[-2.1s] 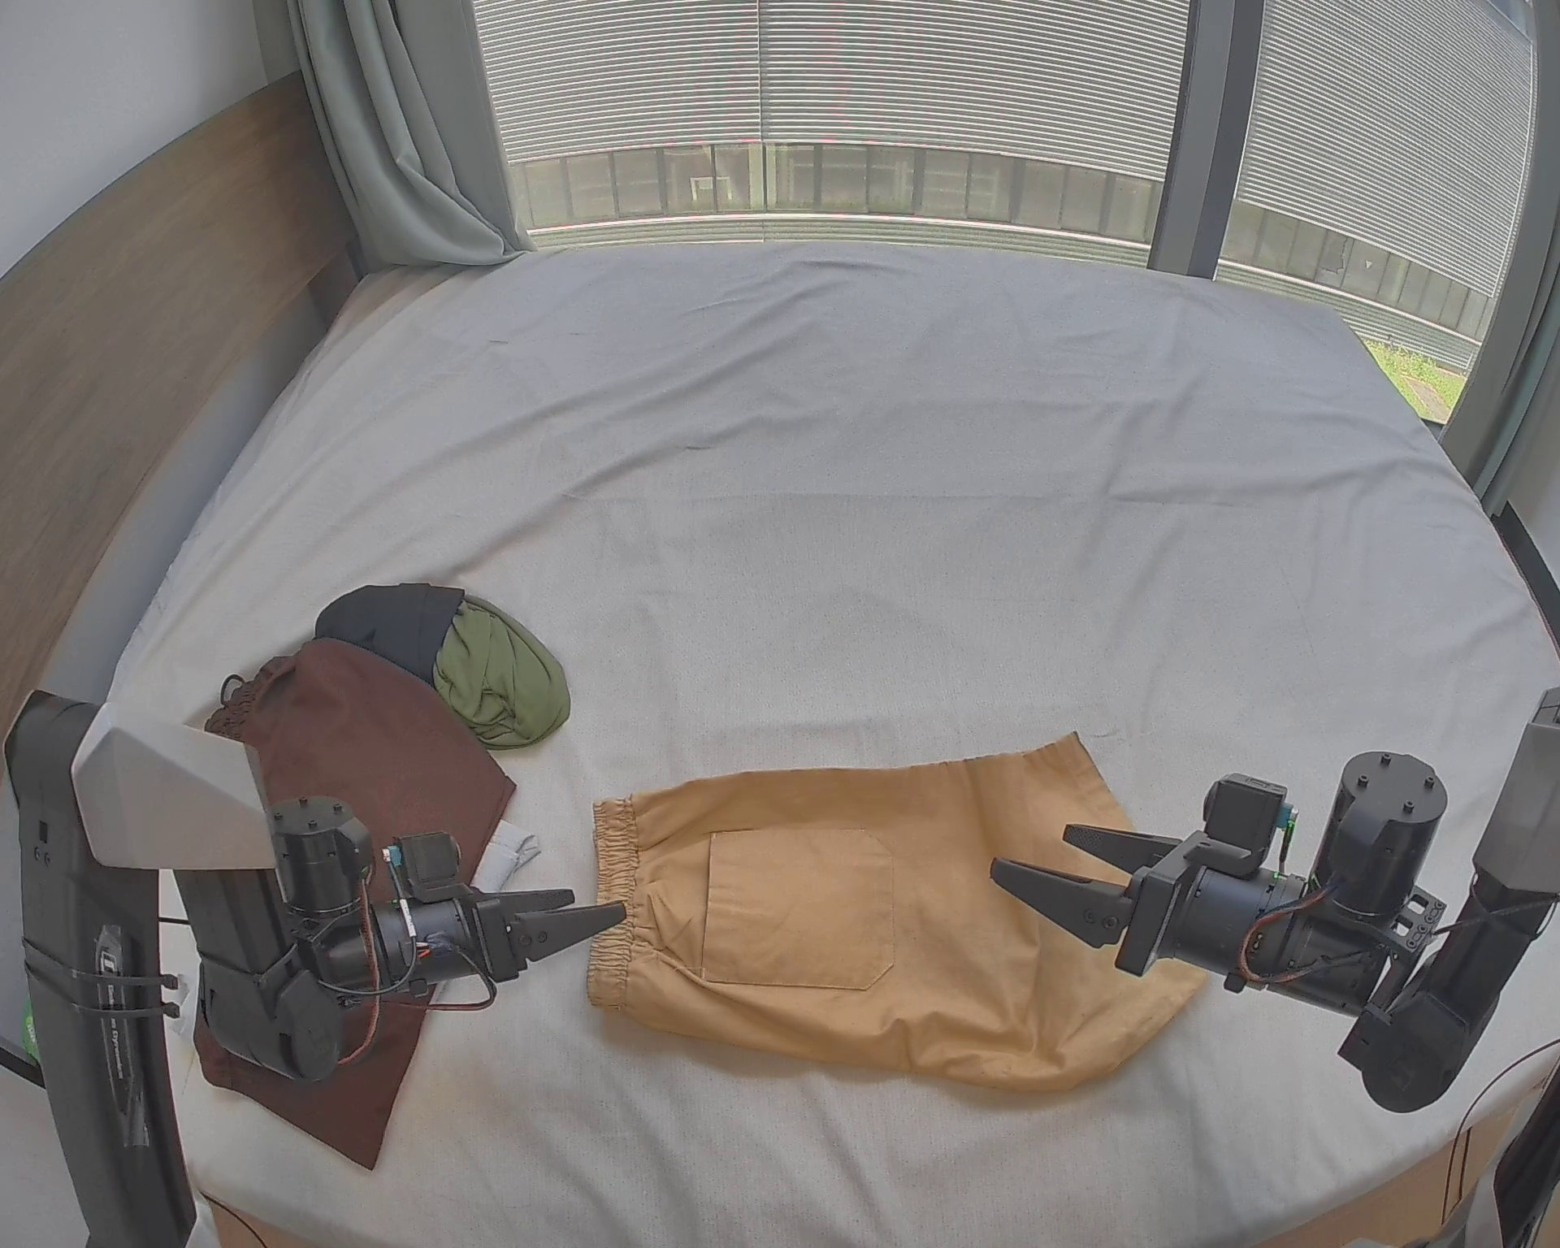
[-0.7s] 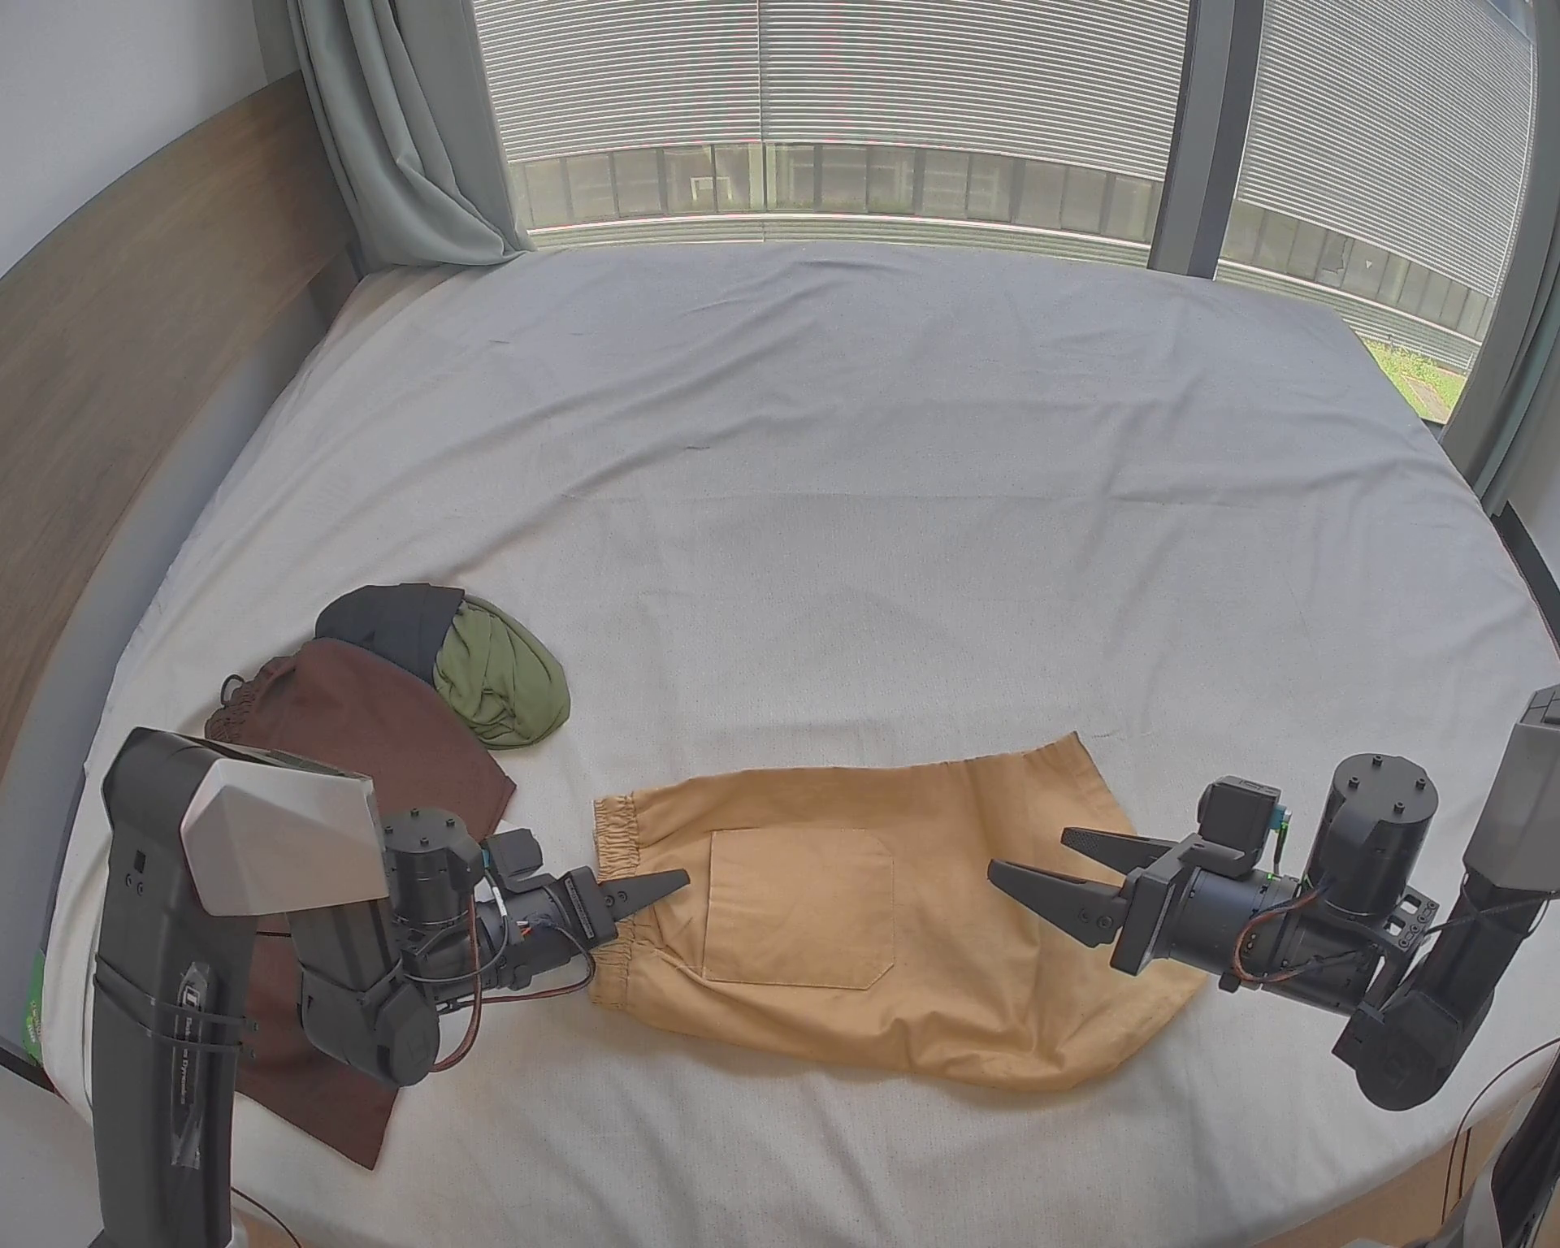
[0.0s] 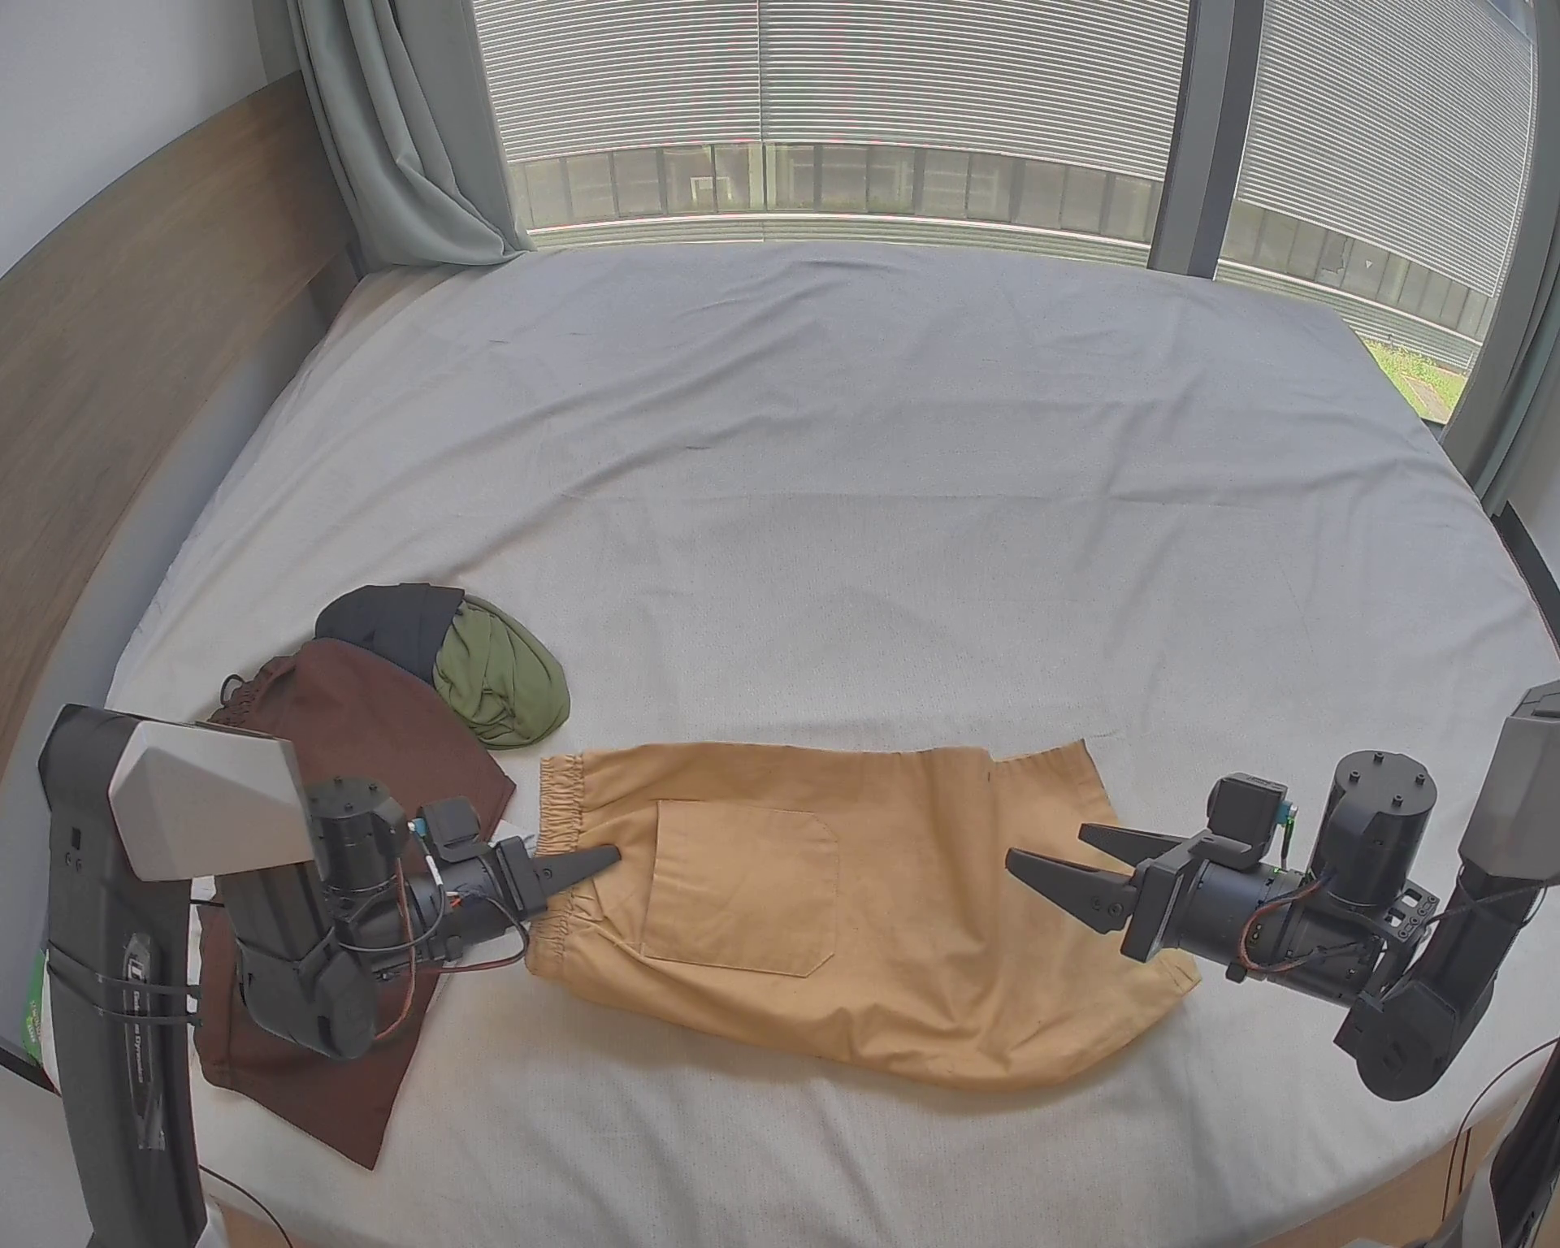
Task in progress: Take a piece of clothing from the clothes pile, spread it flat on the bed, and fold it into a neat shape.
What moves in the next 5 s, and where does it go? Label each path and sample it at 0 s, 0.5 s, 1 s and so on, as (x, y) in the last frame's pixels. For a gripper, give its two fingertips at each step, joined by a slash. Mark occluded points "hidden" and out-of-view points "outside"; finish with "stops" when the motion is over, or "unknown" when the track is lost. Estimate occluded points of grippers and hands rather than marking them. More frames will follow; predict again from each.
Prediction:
tan shorts: (868, 907) (834, 902) (809, 902) (795, 904) (792, 901) (793, 899) (801, 895) (818, 891) (837, 890) (856, 891) (879, 897)
robot's left gripper: (611, 860)/(617, 856) (562, 846)/(567, 841) (534, 845)/(538, 841) (519, 847)/(523, 843) (518, 832)/(522, 828) (522, 823)/(526, 819) (539, 807)/(543, 803) (587, 795)/(592, 792) (620, 786)/(626, 783) (669, 784)/(675, 781) (751, 783)/(757, 780)
robot's right gripper: (1012, 853)/(1083, 827) (1017, 856)/(1090, 828) (1018, 858)/(1090, 831) (1017, 860)/(1090, 832) (1018, 860)/(1091, 832) (1014, 864)/(1087, 835) (1012, 864)/(1085, 834) (1014, 859)/(1088, 830) (1016, 856)/(1089, 827) (1017, 843)/(1090, 815) (1032, 799)/(1104, 777)

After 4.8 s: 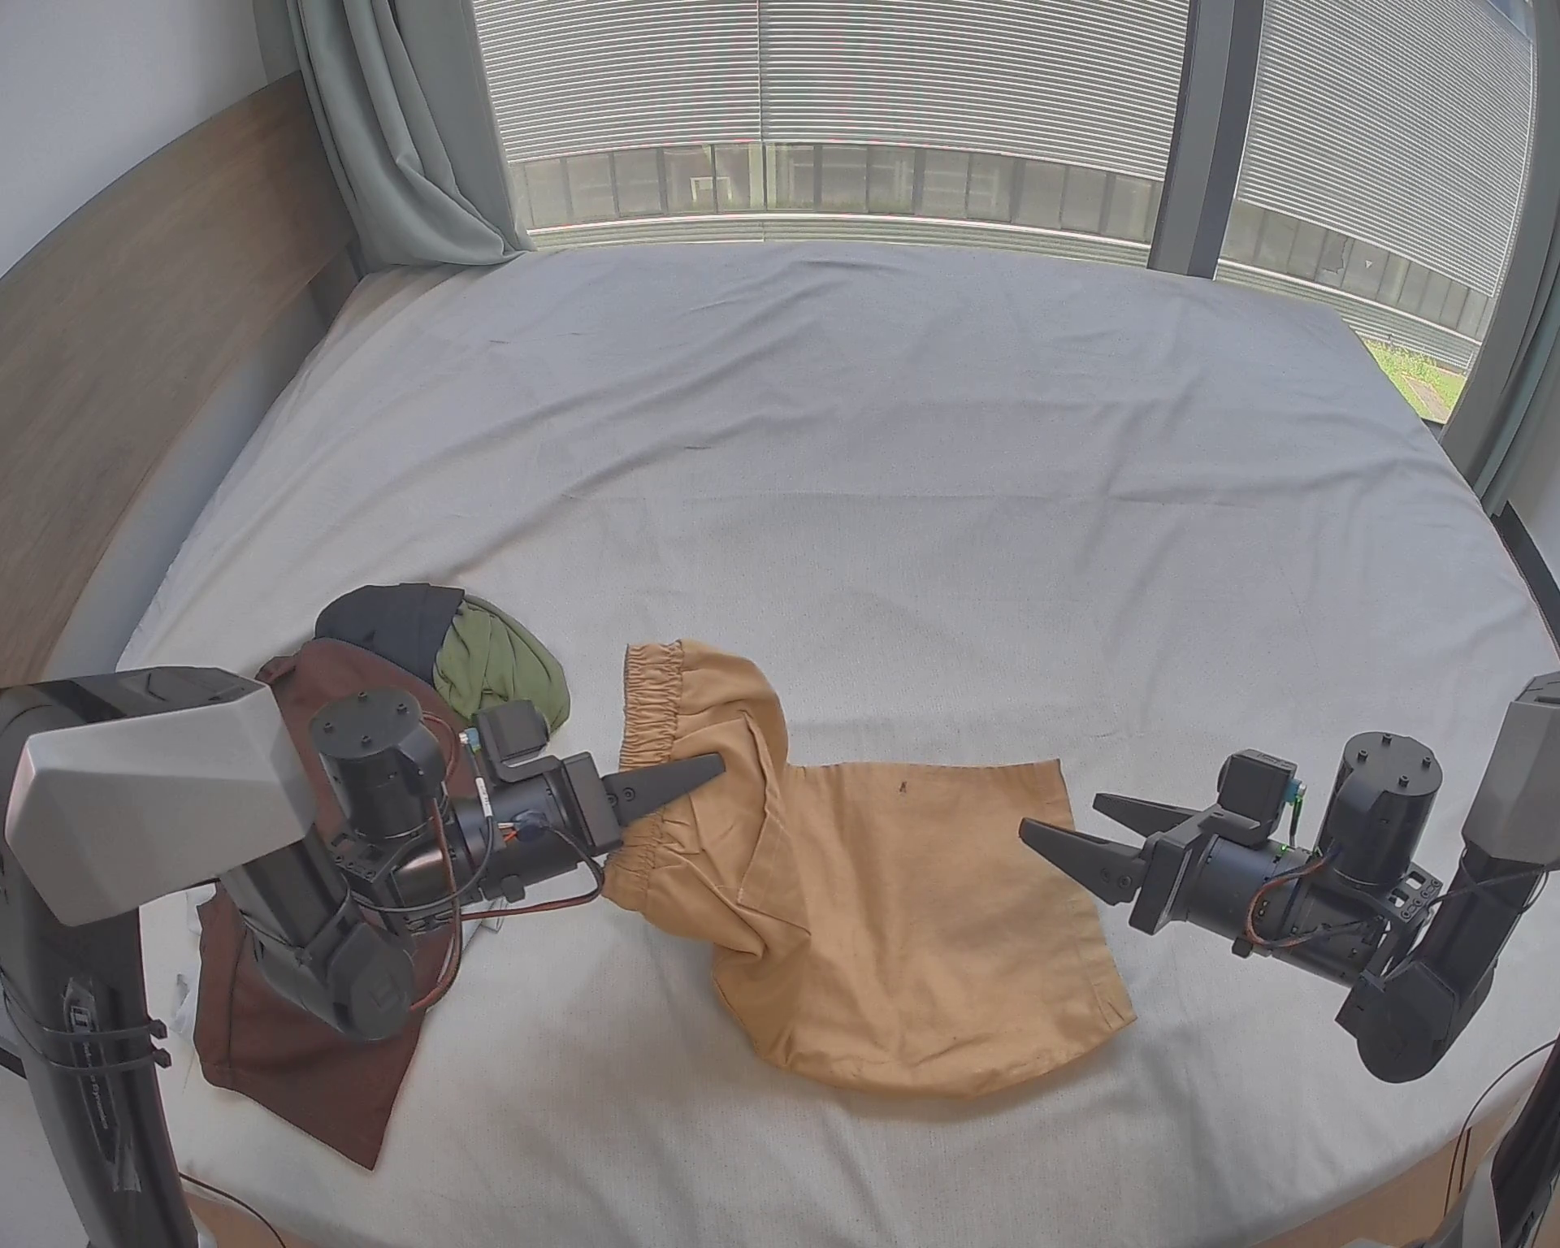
tan shorts: (868, 892) (897, 904) (914, 909) (929, 921) (935, 924) (941, 927) stops
robot's left gripper: (713, 770)/(719, 767) (796, 811)/(803, 809) (865, 834)/(872, 829) (919, 874)/(926, 869) (935, 893)/(943, 888) (911, 867)/(966, 835) (841, 838)/(901, 822) (712, 796)/(780, 806) (568, 751)/(644, 792) (558, 779)/(632, 855) (556, 777)/(629, 853)
robot's right gripper: (1026, 822)/(1098, 797) (1036, 784)/(1107, 763) (1038, 771)/(1109, 752) (1042, 754)/(1113, 738) (1044, 750)/(1115, 734) (1042, 756)/(1113, 740) (1028, 834)/(1101, 813) (1006, 938)/(1082, 909) (1000, 984)/(1076, 954) (998, 1012)/(1074, 979) (1005, 1022)/(1081, 989)

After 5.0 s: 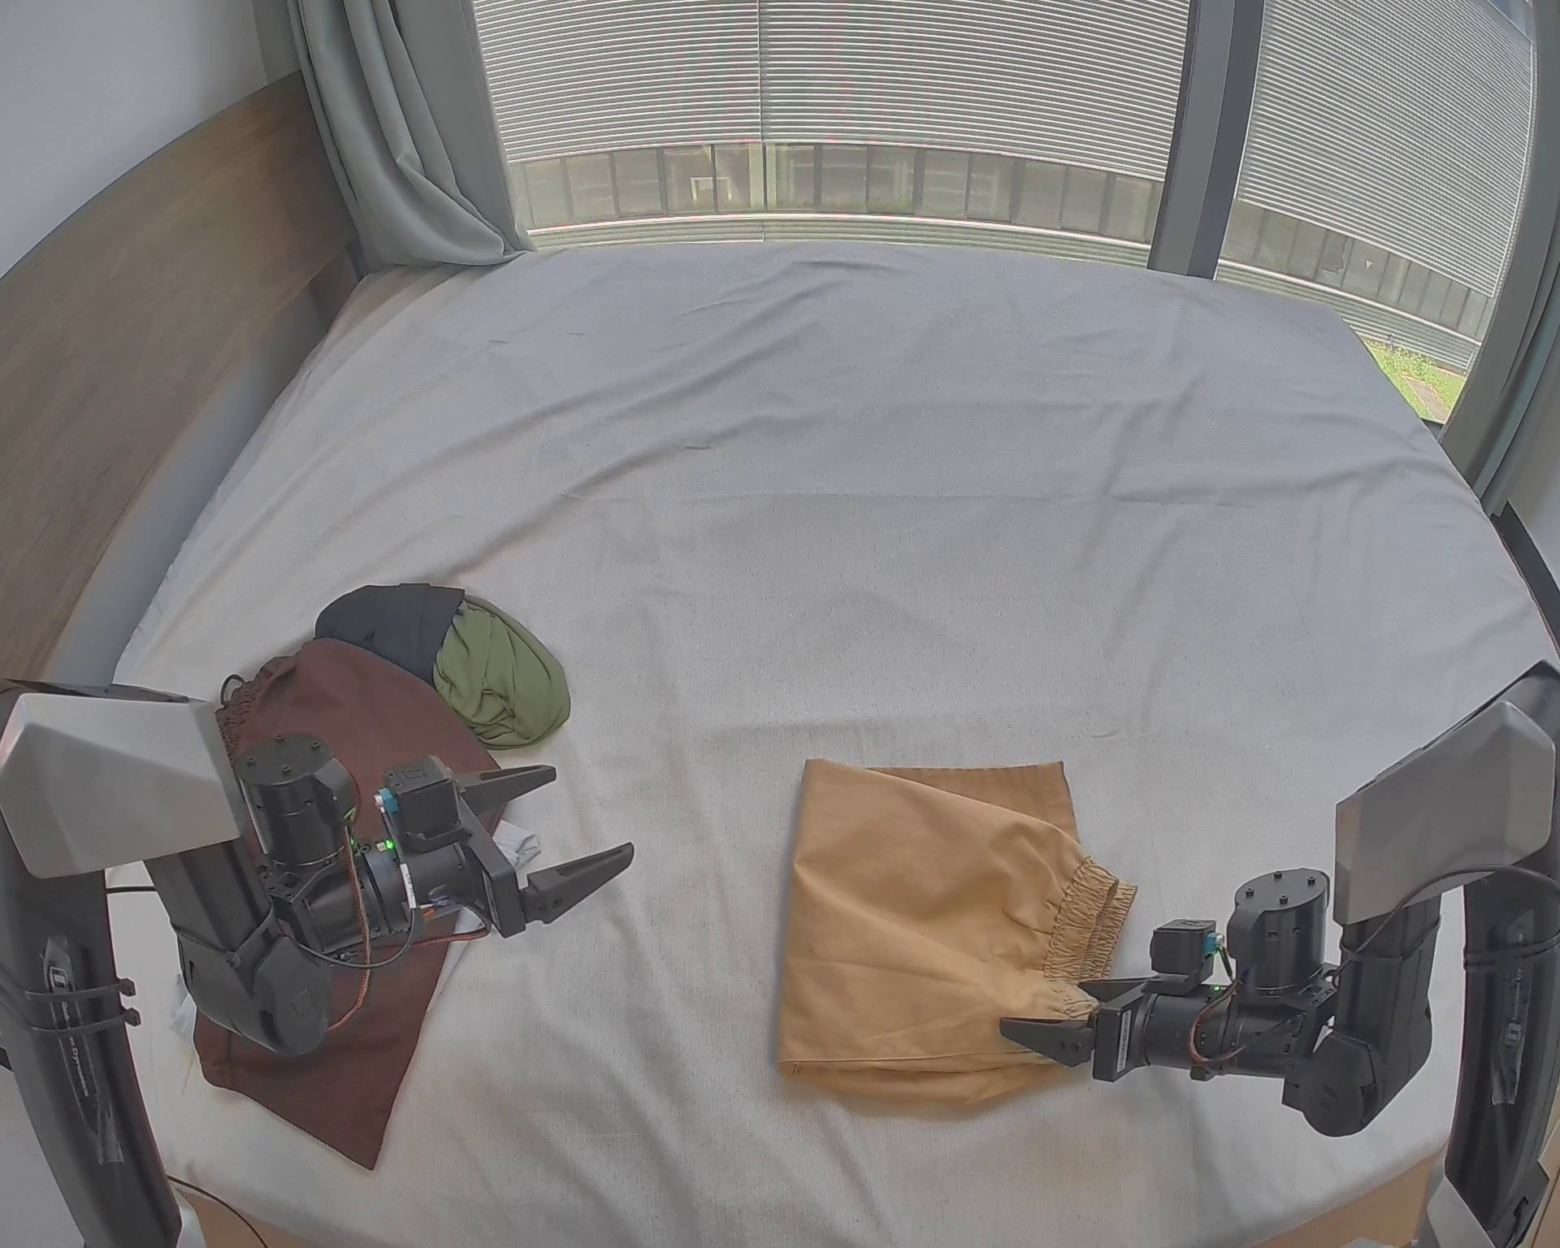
tan shorts: (946, 934) (946, 934) (946, 934) (943, 934) (941, 934) (942, 934) (943, 934) (942, 929) (937, 918) (930, 903) (915, 882)
robot's left gripper: (556, 777)/(629, 853) (544, 770)/(618, 845) (550, 778)/(624, 853) (555, 783)/(628, 859) (554, 782)/(628, 857) (554, 783)/(628, 859) (556, 794)/(626, 876) (563, 779)/(624, 881) (516, 758)/(591, 842) (482, 745)/(573, 802) (487, 751)/(579, 805)
robot's right gripper: (1005, 1022)/(1081, 989) (1049, 1009)/(1123, 976) (1058, 1005)/(1131, 983) (1014, 1009)/(1086, 1000) (986, 1012)/(1057, 1007) (1016, 1015)/(1029, 1014) (1014, 1014)/(1031, 1013) (1012, 1003)/(1029, 1001) (1006, 962)/(1022, 959) (1000, 918)/(1016, 915) (980, 866)/(991, 861)

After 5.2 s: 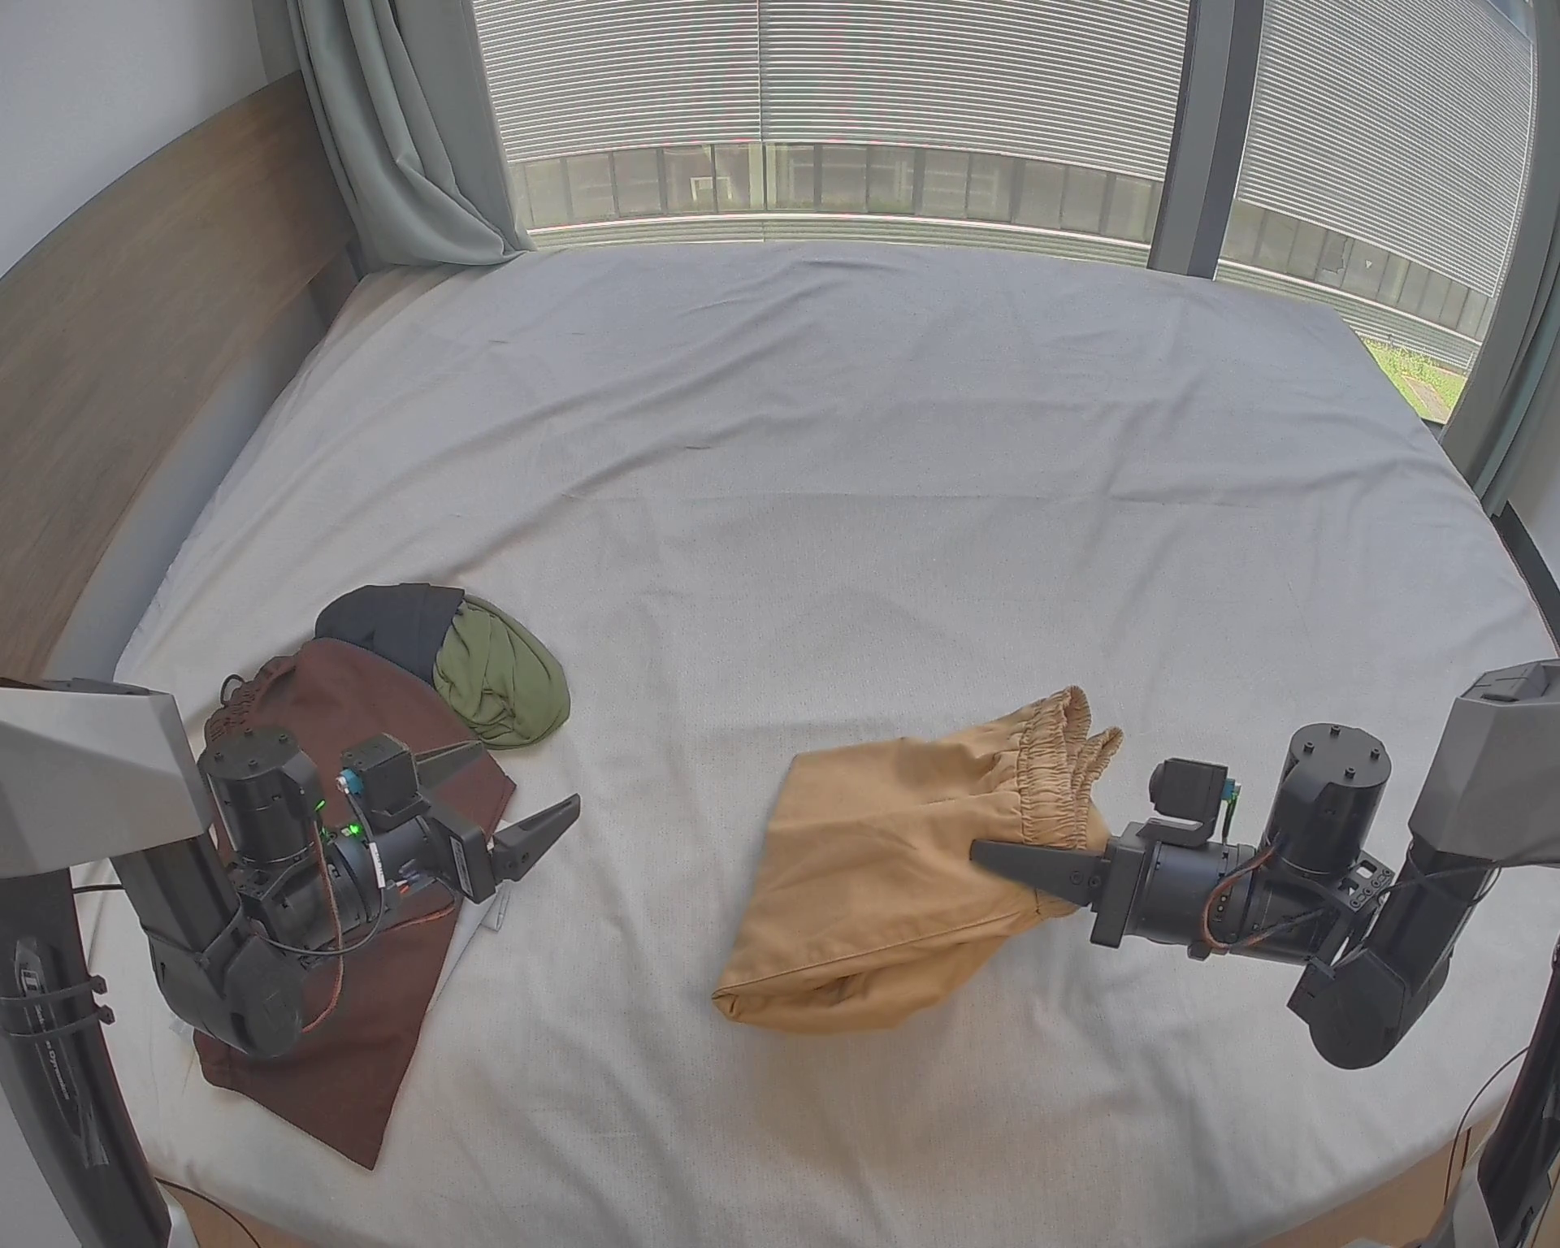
tan shorts: (907, 870) (895, 824) (875, 736) (849, 666) (830, 606) (838, 590) (846, 573) (850, 568) (834, 680) (848, 712) (851, 724)
robot's right gripper: (975, 845)/(985, 840) (966, 775)/(973, 770) (958, 660)/(962, 659) (927, 595)/(932, 599) (887, 554)/(893, 561) (880, 624)/(886, 629) (888, 544)/(894, 551) (905, 490)/(911, 497) (898, 659)/(906, 664) (915, 754)/(923, 757) (910, 767)/(938, 779)

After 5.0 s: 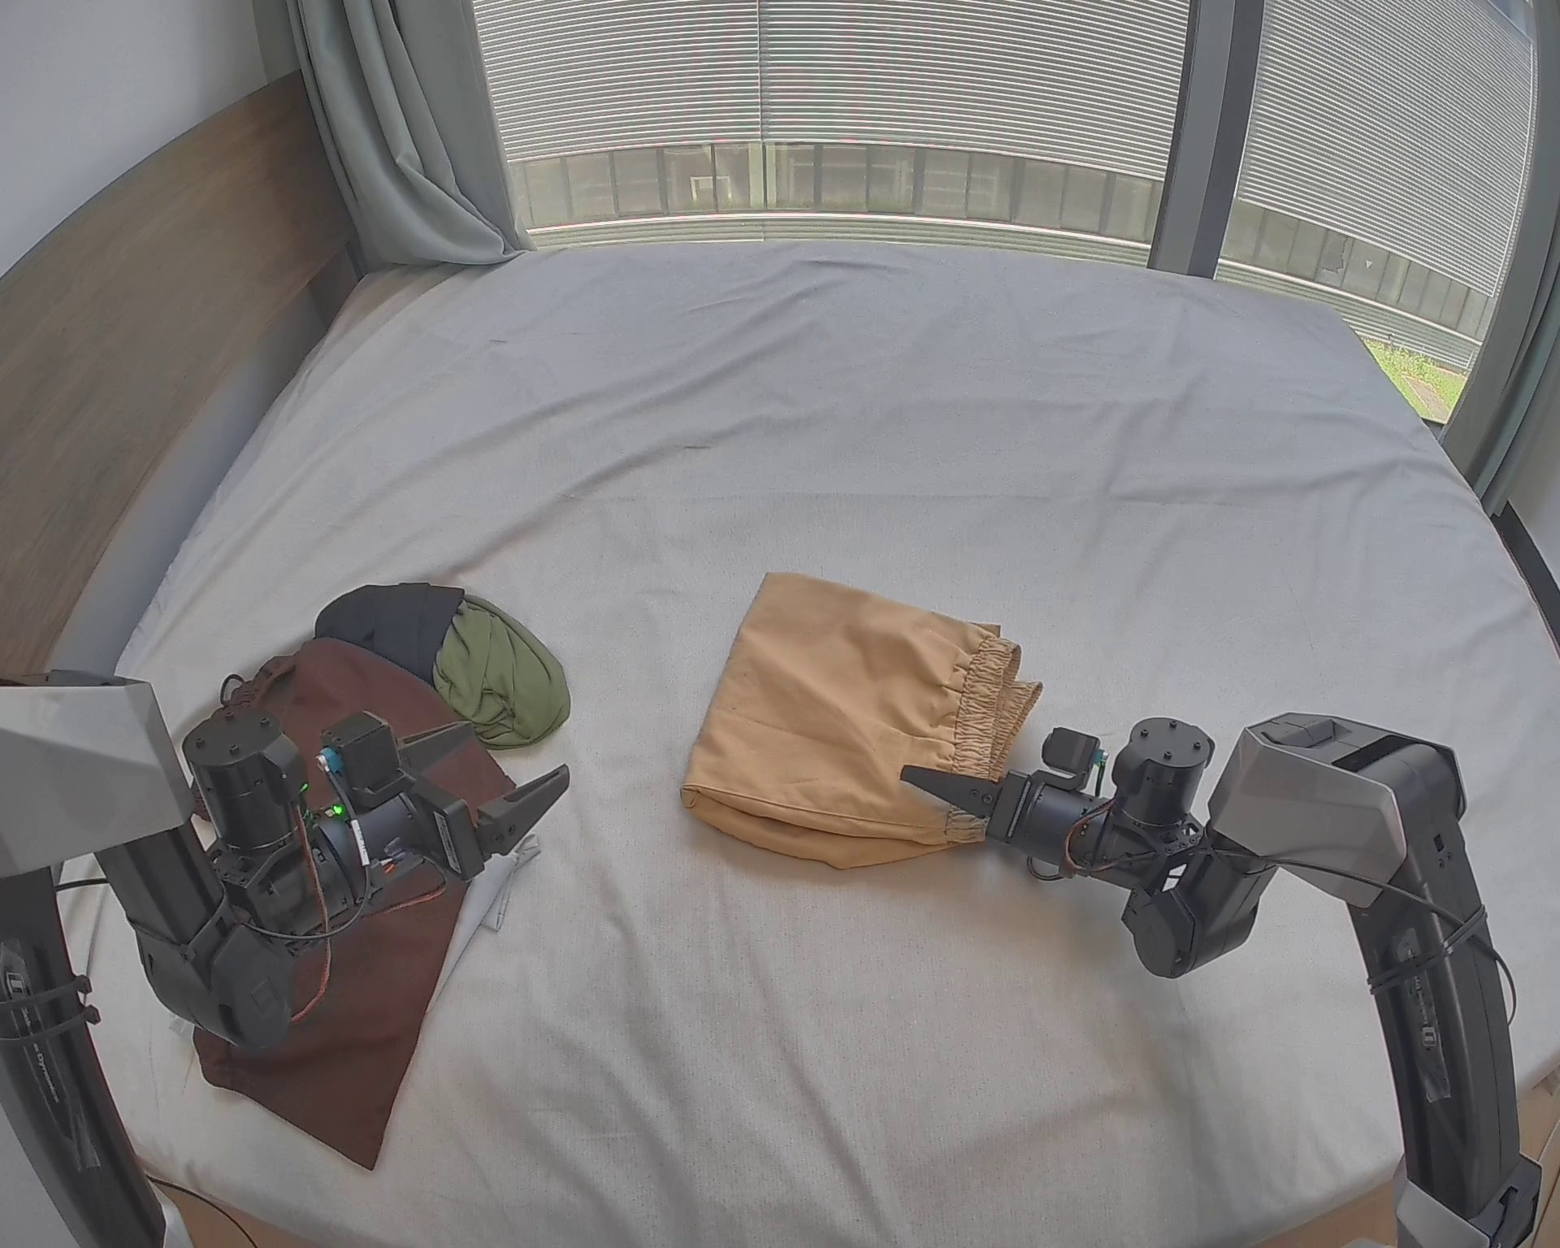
robot's left gripper: (474, 732)/(565, 777) (474, 730)/(565, 773) (474, 727)/(565, 771) (474, 733)/(564, 777) (479, 716)/(568, 755) (496, 700)/(583, 749) (487, 703)/(576, 780) (497, 766)/(585, 898) (429, 763)/(521, 940) (282, 719)/(386, 880) (200, 857)/(302, 1026)
robot's right gripper: (910, 767)/(938, 779) (988, 737)/(1023, 752) (1017, 661)/(1051, 675) (959, 659)/(996, 671) (937, 706)/(977, 716) (940, 656)/(985, 665) (993, 719)/(1065, 681) (1133, 746)/(1217, 682) (1280, 740)/(1354, 671) (1418, 761)/(1478, 673) (1500, 865)/(1556, 758)

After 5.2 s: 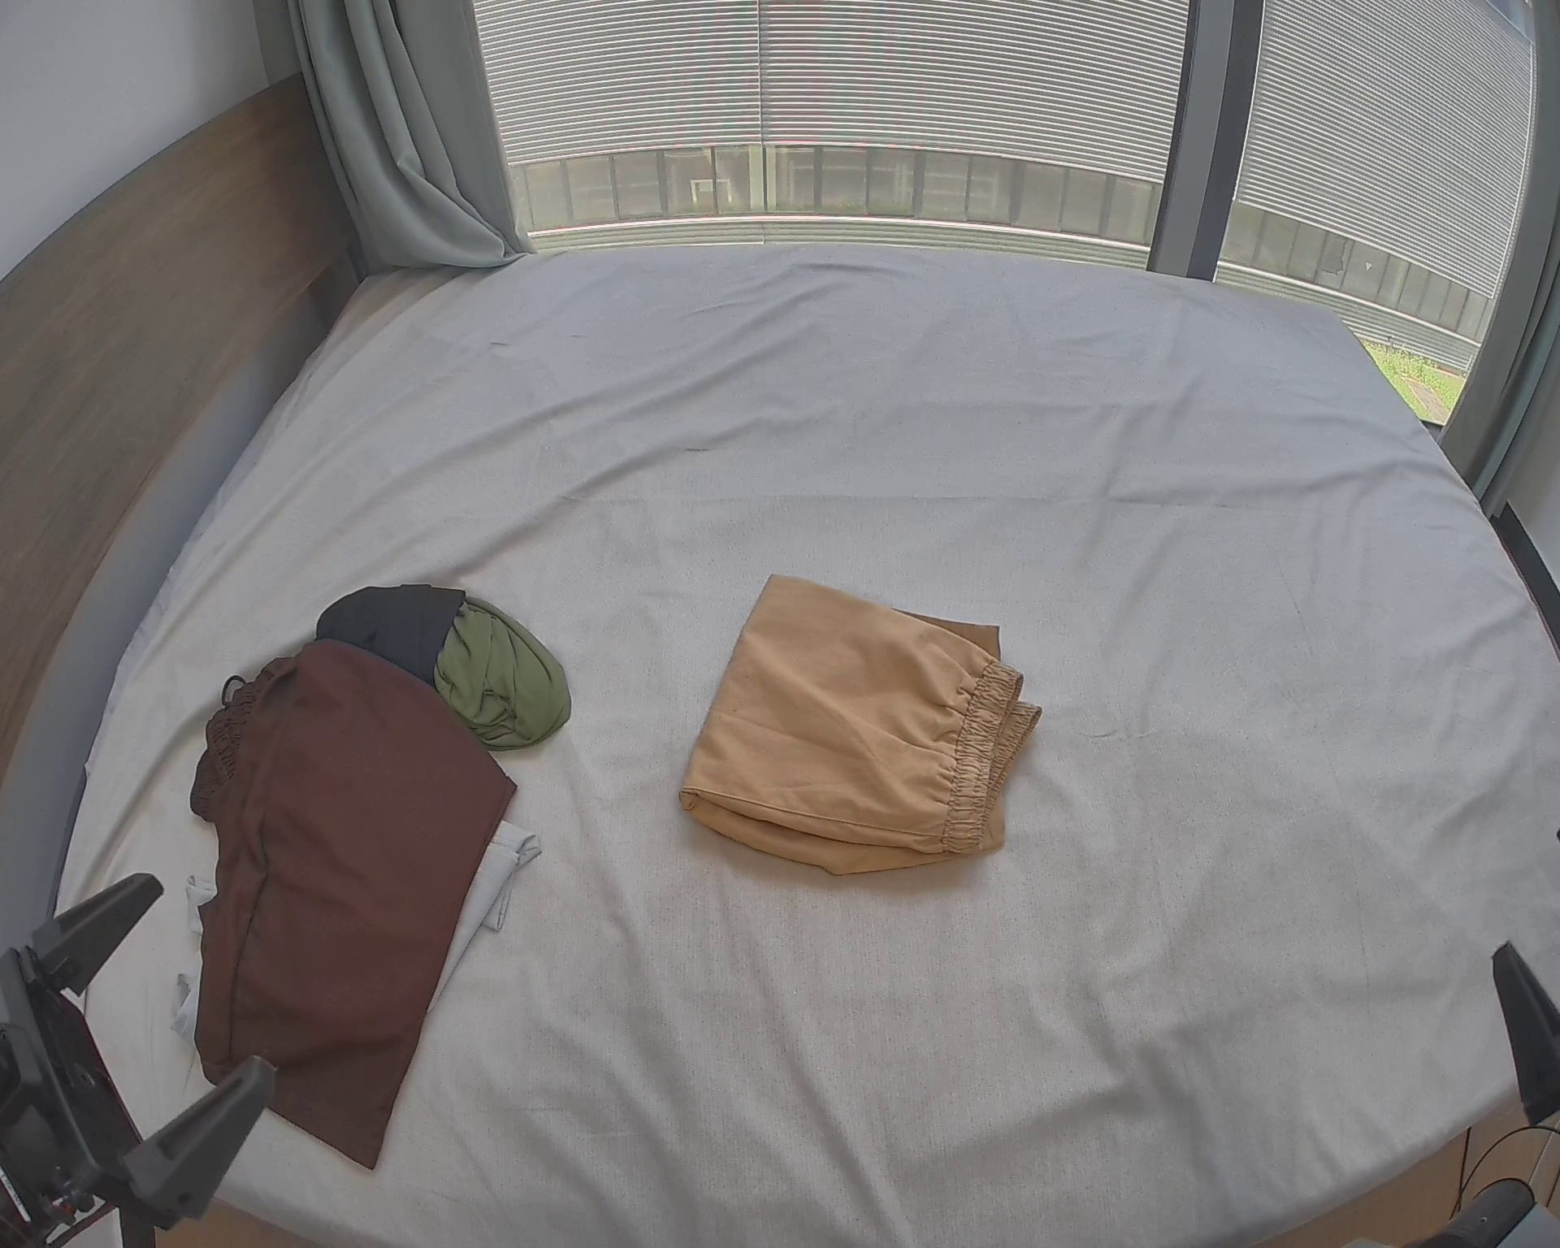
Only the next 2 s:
robot's left gripper: (155, 887)/(257, 1061) (122, 1014)/(238, 1166) (105, 1039)/(222, 1141) (67, 1027)/(193, 1121) (65, 1044)/(175, 1102)
robot's right gripper: (1504, 947)/outside (1454, 1063)/(1538, 971) (1464, 1050)/(1548, 988) stops

